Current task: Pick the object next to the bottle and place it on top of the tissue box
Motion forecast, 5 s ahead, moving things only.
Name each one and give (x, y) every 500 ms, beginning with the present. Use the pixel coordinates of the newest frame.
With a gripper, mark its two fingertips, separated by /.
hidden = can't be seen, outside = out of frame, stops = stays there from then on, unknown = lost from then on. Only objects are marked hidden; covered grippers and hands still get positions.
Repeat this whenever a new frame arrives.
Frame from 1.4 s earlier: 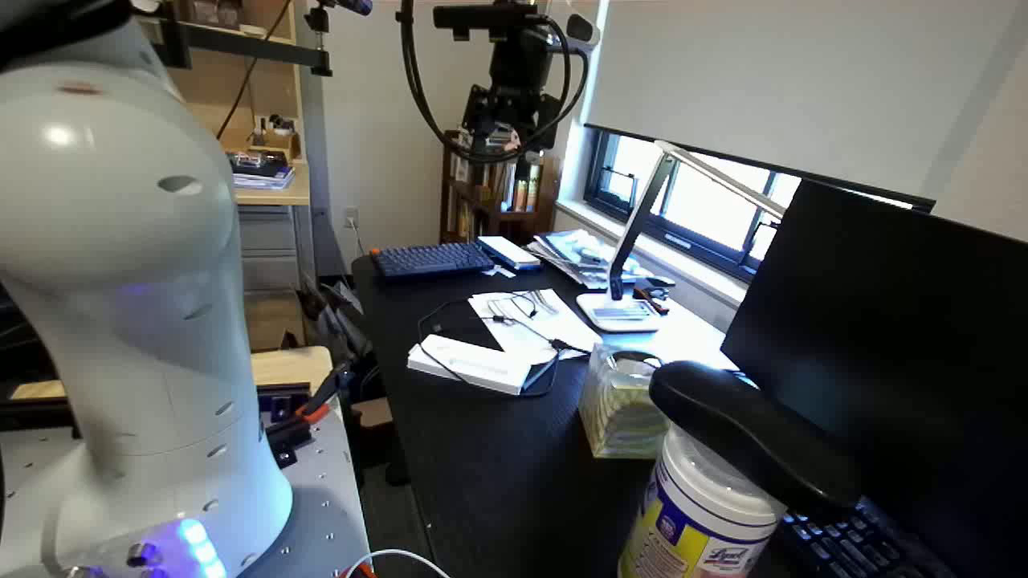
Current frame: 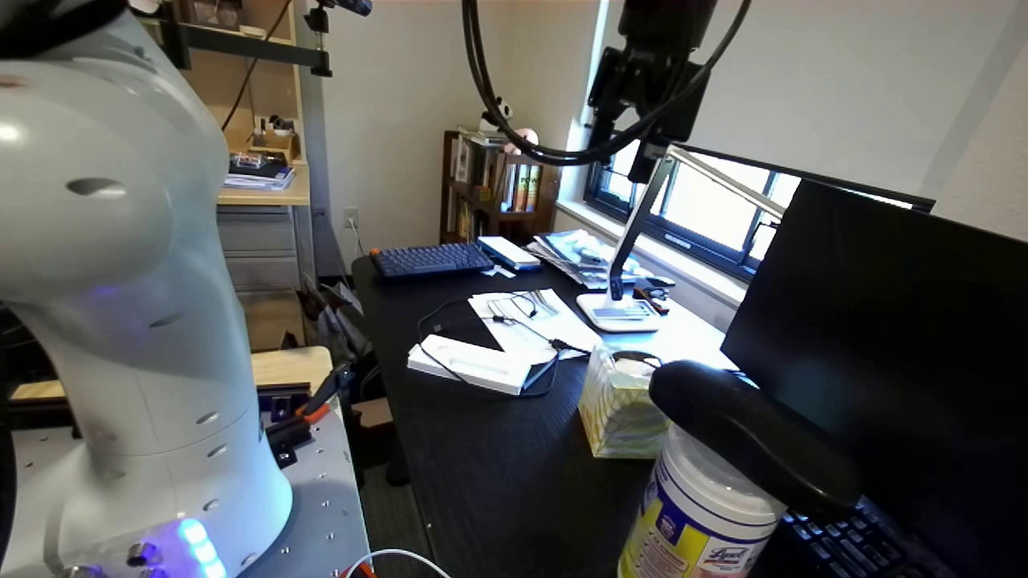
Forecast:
black two-finger gripper: (594, 161)/(636, 181) (667, 185)/(710, 212) (740, 210)/(784, 243) (827, 270)/(876, 309) (938, 423)/(1003, 464) (961, 445)/(1026, 485) outside outside outside outside outside

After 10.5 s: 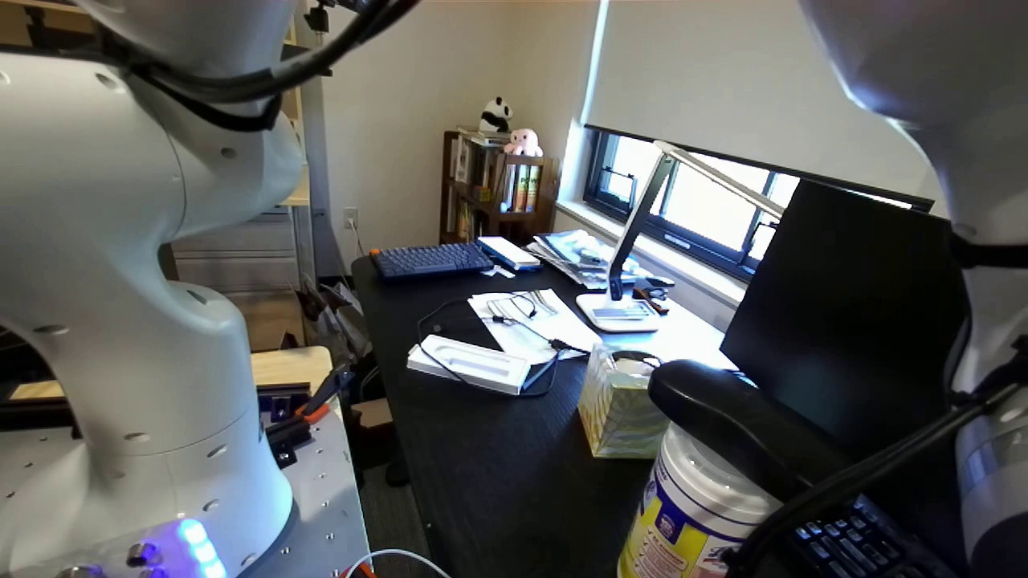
small cylindrical jar: hidden hidden hidden hidden hidden hidden (1001, 438) (944, 382) (866, 306) (785, 230) (691, 192)
black two-finger gripper: outside outside outside outside outside outside outside outside outside (758, 226)/(830, 230) (667, 187)/(716, 190)

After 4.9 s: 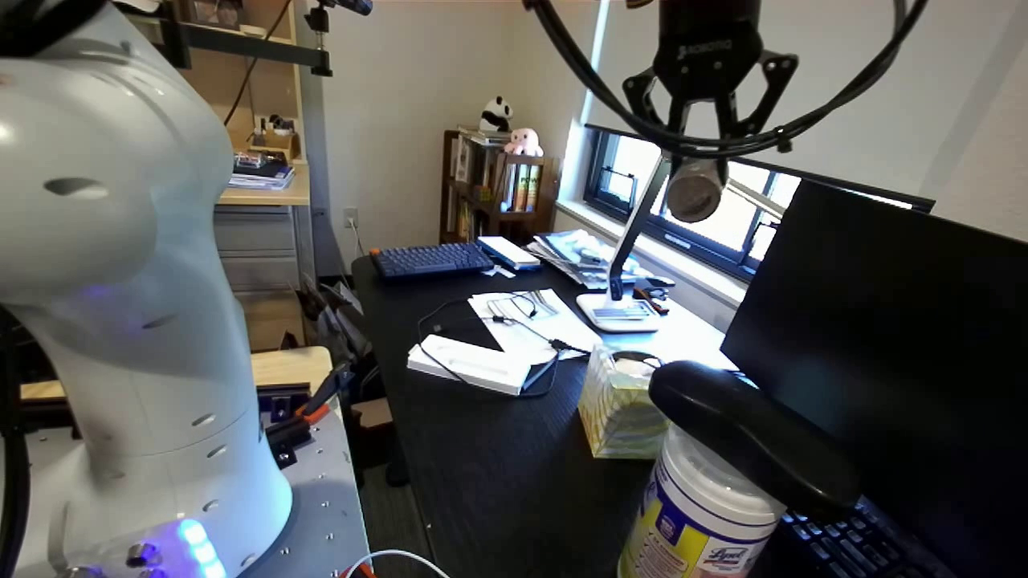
small cylindrical jar: (696, 186) (678, 207) (661, 232) (633, 273) (607, 310) (608, 324) (624, 343) (630, 350) (633, 350) stops
black two-finger gripper: (671, 181)/(721, 185) (656, 202)/(701, 207) (642, 227)/(683, 232) (618, 267)/(654, 273) (595, 302)/(627, 312) (600, 314)/(630, 326) (620, 333)/(646, 347) (625, 340)/(652, 354) (626, 341)/(655, 354) (621, 342)/(655, 355) (623, 324)/(675, 342)

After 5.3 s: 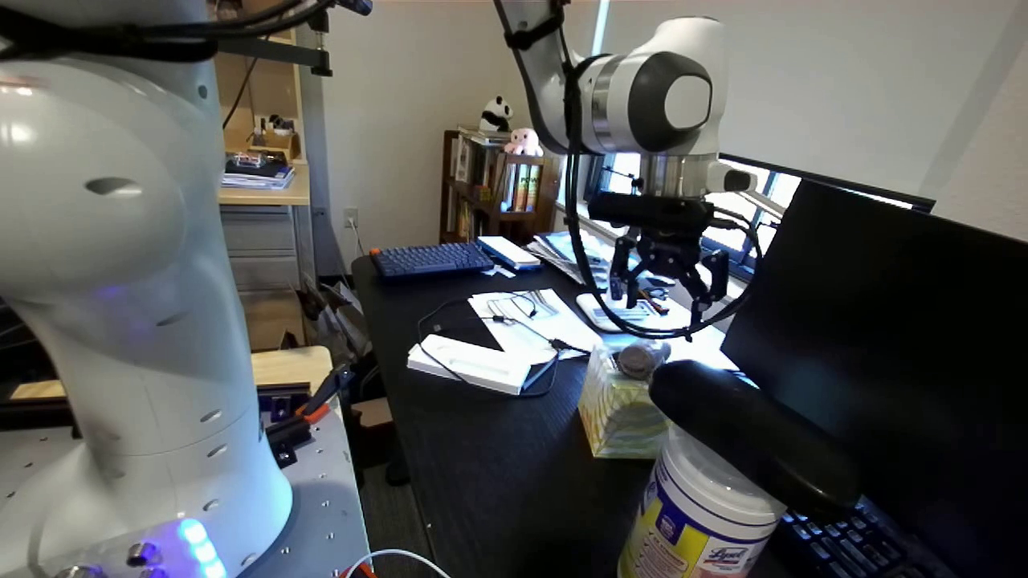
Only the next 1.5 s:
black two-finger gripper: (628, 307)/(694, 329) (617, 255)/(683, 272) (573, 233)/(631, 249) (525, 212)/(576, 228)

